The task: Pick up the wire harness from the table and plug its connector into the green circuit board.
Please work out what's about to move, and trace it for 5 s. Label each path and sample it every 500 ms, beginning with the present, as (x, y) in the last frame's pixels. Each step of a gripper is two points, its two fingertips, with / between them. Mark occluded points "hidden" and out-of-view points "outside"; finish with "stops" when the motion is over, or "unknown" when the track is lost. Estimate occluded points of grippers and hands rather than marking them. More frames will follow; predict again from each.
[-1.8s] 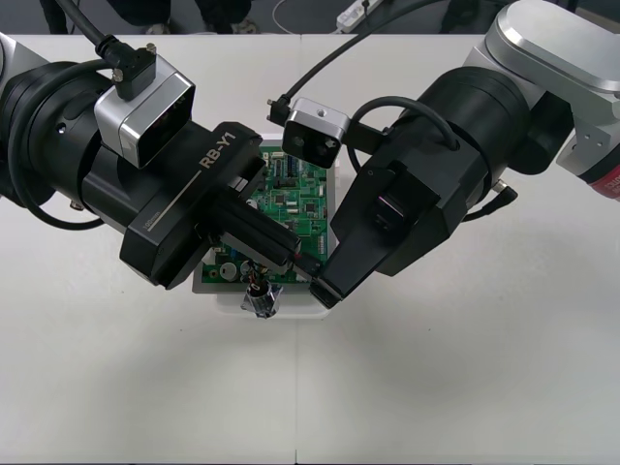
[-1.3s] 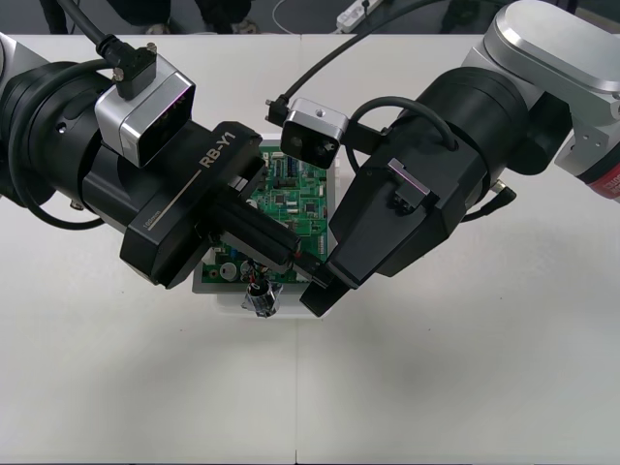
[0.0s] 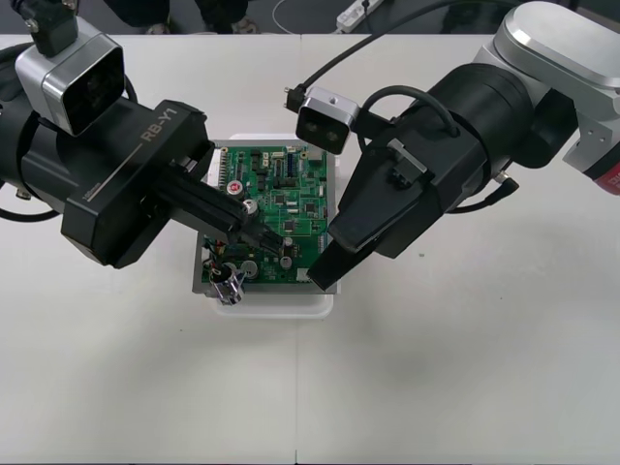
wire harness: (232, 260) (196, 252) (169, 242) (147, 242) (145, 244) (142, 245) (139, 255) (137, 256) (136, 254) (138, 259) (146, 258)
robot's left gripper: (232, 235)/(233, 234) (188, 222)/(189, 221) (155, 208)/(156, 206) (132, 207)/(133, 206) (124, 200)/(125, 198) (122, 210)/(122, 208) (119, 231)/(120, 230) (120, 229)/(120, 228) (120, 229)/(121, 228) (125, 238)/(125, 236) (133, 240)/(134, 239)
robot's right gripper: (340, 242)/(318, 278) (357, 210)/(334, 244) (398, 188)/(370, 216) (420, 206)/(394, 215) (422, 210)/(403, 200) (411, 197)/(402, 171) (380, 186)/(379, 147) (361, 180)/(362, 130) (347, 190)/(349, 127) (352, 209)/(355, 137) (344, 200)/(350, 126)

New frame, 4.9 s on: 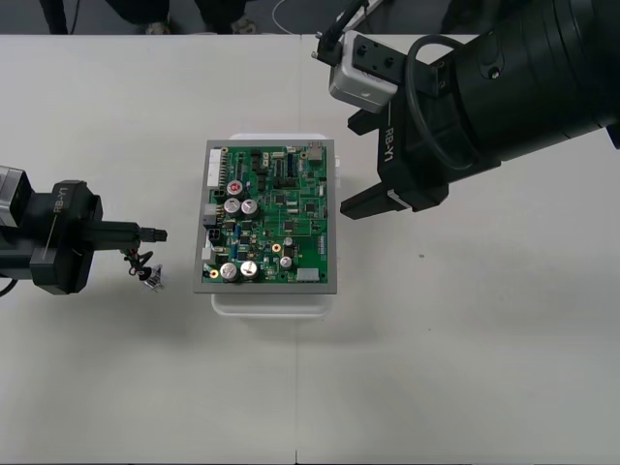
wire harness: (145, 258) (151, 258) (154, 257) (153, 252) (155, 247) (160, 247) (162, 244) (165, 240) (172, 238) stops
robot's left gripper: (133, 240)/(133, 239) (144, 245)/(144, 244) (144, 241)/(144, 240) (146, 237)/(146, 236) (147, 231)/(148, 230) (153, 231)/(153, 230) (154, 224)/(155, 223) (159, 224)/(159, 223) (165, 221)/(165, 220) (169, 220)/(170, 219) (170, 222)/(170, 221)
robot's right gripper: (347, 203)/(352, 130) (336, 186)/(346, 109) (337, 191)/(347, 112) (329, 227)/(334, 150) (332, 232)/(337, 154) (340, 231)/(345, 154) (340, 237)/(345, 159) (334, 242)/(339, 164) (335, 242)/(338, 165) (330, 245)/(333, 168) (330, 245)/(334, 169)

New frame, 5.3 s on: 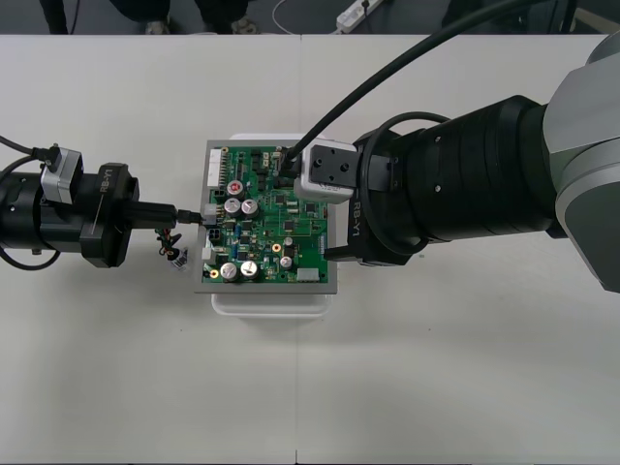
robot's left gripper: (170, 222)/(170, 221) (170, 222)/(170, 221) (173, 224)/(173, 223) (175, 225)/(175, 224) (175, 223)/(175, 222) (175, 223)/(175, 222) (179, 226)/(179, 225) (182, 227)/(182, 226) stops

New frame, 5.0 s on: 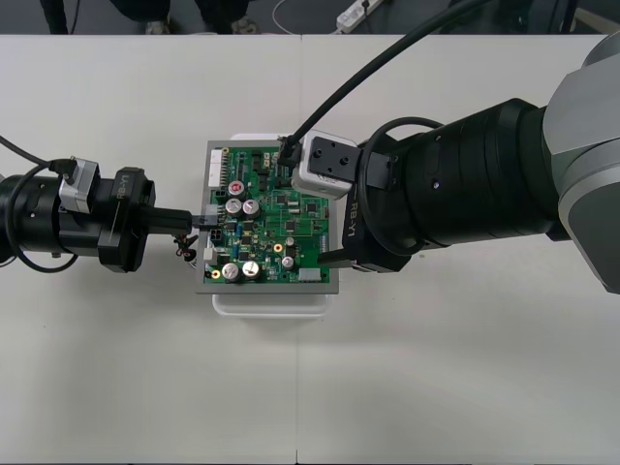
robot's left gripper: (186, 229)/(186, 227) (180, 257)/(191, 201) (172, 262)/(186, 192) (149, 253)/(160, 189) (124, 264)/(139, 196) (111, 245)/(127, 177) (108, 232)/(122, 166) (120, 225)/(129, 156) (133, 228)/(140, 160) (141, 224)/(148, 156) (153, 221)/(162, 153)
robot's right gripper: (324, 251)/(333, 176) (324, 252)/(333, 177) (323, 254)/(332, 179) (323, 258)/(329, 181) (336, 269)/(339, 193) (366, 276)/(364, 205) (413, 274)/(397, 204) (458, 261)/(436, 190) (489, 249)/(467, 177) (507, 241)/(484, 172) (521, 241)/(497, 171)

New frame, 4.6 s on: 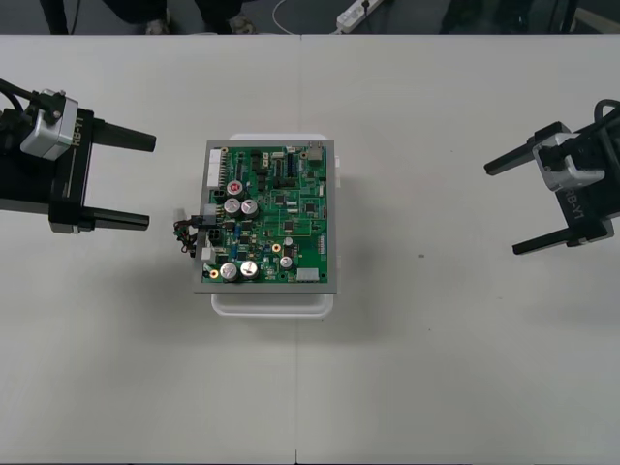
robot's left gripper: (144, 222)/(152, 154) (154, 222)/(163, 155) (156, 224)/(165, 157) (162, 220)/(168, 154) stops
robot's right gripper: (512, 241)/(488, 172) (523, 239)/(499, 168) (525, 232)/(510, 164) (523, 228)/(515, 164) (528, 240)/(519, 179) (542, 256)/(535, 194) (523, 261)/(519, 198) (516, 255)/(514, 189) (524, 246)/(523, 178) (530, 241)/(530, 172) (534, 240)/(534, 174)

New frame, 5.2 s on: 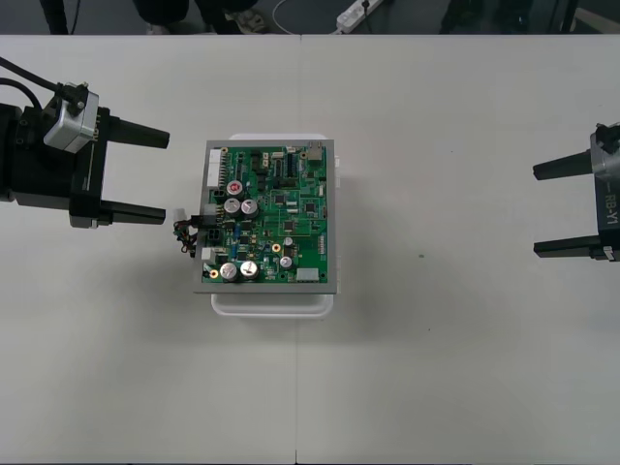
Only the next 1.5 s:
robot's right gripper: (534, 241)/(533, 174) (518, 240)/(516, 173) (509, 233)/(506, 163) (509, 233)/(506, 162)

